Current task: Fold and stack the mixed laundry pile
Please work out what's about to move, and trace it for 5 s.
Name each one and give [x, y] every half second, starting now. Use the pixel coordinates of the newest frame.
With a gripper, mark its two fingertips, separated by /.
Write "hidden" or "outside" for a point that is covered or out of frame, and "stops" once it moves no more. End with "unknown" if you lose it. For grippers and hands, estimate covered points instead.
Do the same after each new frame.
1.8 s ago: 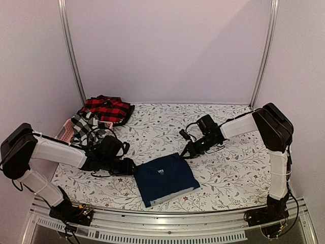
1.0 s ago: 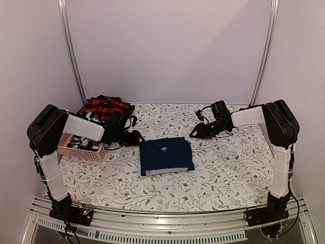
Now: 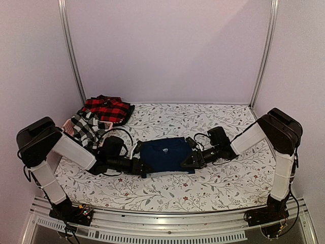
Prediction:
folded navy T-shirt: [167, 156] [167, 156] [167, 156] [165, 157] [170, 152] [171, 151] [173, 149] [172, 150] [171, 151] [168, 148] [156, 136]
robot's left gripper: [148, 170]/[153, 169] [121, 144]/[130, 140] [105, 143]/[116, 136] [99, 145]/[111, 135] [110, 145]/[122, 135] [109, 134]/[123, 123] [134, 155]/[149, 144] [146, 159]/[158, 146] [148, 159]/[157, 148] [155, 149]/[155, 148] [146, 122]/[147, 122]
robot's right gripper: [182, 165]/[185, 167] [158, 163]/[162, 158] [145, 178]/[148, 172] [143, 173]/[143, 172] [151, 163]/[151, 162] [152, 160]/[153, 159] [155, 154]/[155, 153] [154, 154]/[155, 153] [152, 156]/[152, 155] [151, 157]/[153, 153] [172, 143]/[184, 133]

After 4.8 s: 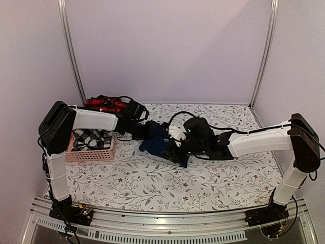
folded navy T-shirt: [164, 143] [148, 128] [131, 113] [122, 104] [115, 102] [108, 103] [107, 105] stops
black-and-white checked shirt: [91, 133] [91, 133] [91, 133] [91, 133] [91, 133] [91, 133] [91, 133] [92, 134] [89, 136] [85, 138] [94, 89]
robot's left gripper: [152, 136]/[153, 136] [140, 110]/[140, 110] [125, 97]/[125, 97] [115, 93]/[116, 93] [105, 89]/[105, 89] [94, 99]/[95, 99] [74, 97]/[90, 96] [72, 119]/[88, 112] [92, 140]/[108, 135] [88, 137]/[89, 136] [89, 70]/[89, 70]
robot's right gripper: [161, 153]/[169, 143] [176, 145]/[188, 136] [176, 148]/[188, 138] [175, 146]/[186, 137] [174, 146]/[185, 137] [171, 145]/[183, 135] [171, 144]/[184, 134] [182, 136]/[196, 127] [182, 137]/[196, 129] stops

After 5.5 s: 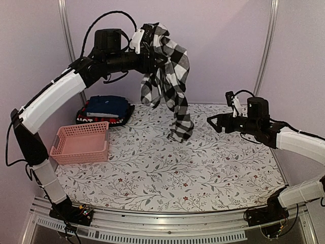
black-and-white checked shirt: [168, 79] [179, 136] [180, 136] [185, 139] [191, 141] [188, 136] [187, 136] [187, 138] [186, 139] [185, 140] [184, 136]
robot's left gripper: [156, 56]/[166, 60] [134, 113]/[150, 117] [157, 149]/[171, 158] [141, 132]/[142, 132] [119, 113]/[119, 113] [124, 76]/[124, 76] [135, 82]/[135, 82] [134, 87]/[134, 87] [129, 96]/[130, 96] [130, 107]/[130, 107] [125, 102]/[126, 102]
robot's right gripper: [207, 120]/[220, 118] [204, 134]/[215, 132] [192, 146]/[202, 146] [217, 136]/[217, 136] [244, 139]/[245, 139] [232, 120]/[239, 124] [197, 131]/[205, 129] [181, 145]/[185, 143] [193, 130]/[194, 130] [202, 125]/[202, 125] [208, 119]/[208, 119]

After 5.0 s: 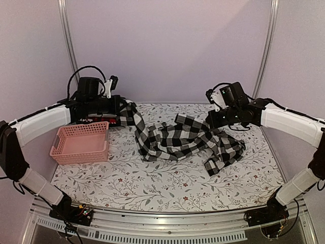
black-and-white checked shirt: [185, 139] [174, 96] [150, 93] [168, 115] [187, 138] [200, 154] [199, 152] [189, 144] [189, 145] [190, 146] [184, 148]
robot's left gripper: [127, 104]/[127, 104] [97, 54]/[97, 54] [53, 17]/[53, 16] [133, 28]/[133, 28] [142, 86]/[155, 84] [134, 122]/[148, 121] [142, 144]/[143, 144] [126, 111]/[126, 111] [142, 119]/[154, 123] [153, 165]/[158, 170] [120, 162]/[120, 162]
robot's right gripper: [207, 120]/[208, 120] [221, 59]/[221, 59] [213, 41]/[213, 40] [249, 90]/[249, 90] [252, 121]/[252, 121] [255, 124]/[256, 124] [259, 123]/[259, 123] [252, 136]/[252, 136] [250, 128]/[250, 128] [251, 125]/[251, 125] [247, 140]/[248, 140]

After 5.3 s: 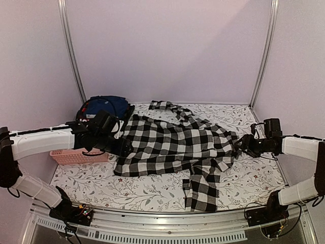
black-and-white checked shirt: [180, 149] [180, 149] [180, 149] [181, 149] [193, 146] [194, 145] [193, 144] [193, 143] [190, 141] [187, 139] [188, 137]
robot's left gripper: [119, 147]/[134, 151] [158, 147]/[170, 156] [157, 150]/[169, 159] [151, 157]/[162, 166] [143, 164]/[152, 171] [167, 163]/[178, 179] [188, 197]/[190, 212] [198, 197]/[198, 197] [166, 116]/[171, 114] [141, 117]/[153, 117] [132, 157]/[144, 163]
robot's right gripper: [236, 144]/[243, 149] [227, 96]/[236, 99] [197, 114]/[206, 111] [198, 119]/[205, 117] [224, 115]/[230, 114] [220, 116]/[231, 115] [220, 113]/[231, 114] [224, 126]/[233, 126] [228, 127]/[239, 129] [218, 140]/[229, 141] [222, 139]/[222, 139]

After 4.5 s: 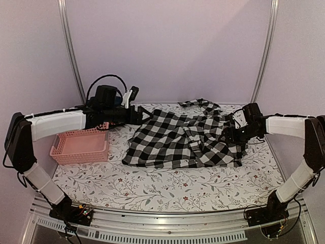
black-and-white checked shirt: [187, 139] [188, 137] [191, 135] [192, 130] [192, 114] [191, 100] [181, 132] [184, 43] [185, 76] [186, 115] [185, 131]
robot's left gripper: [141, 117]/[153, 117] [132, 157]/[144, 163] [132, 157]/[142, 166] [142, 164]/[142, 164] [131, 85]/[131, 85] [106, 40]/[106, 40] [133, 79]/[133, 79] [113, 13]/[114, 13] [136, 97]/[136, 97] [137, 110]/[138, 110] [130, 149]/[141, 157]
robot's right gripper: [218, 140]/[229, 141] [222, 139]/[222, 139] [232, 128]/[233, 128] [233, 131]/[233, 131] [247, 78]/[247, 78] [291, 19]/[292, 19] [241, 77]/[241, 77] [244, 5]/[244, 5] [222, 92]/[223, 92] [227, 98]/[228, 98] [230, 138]/[241, 142]

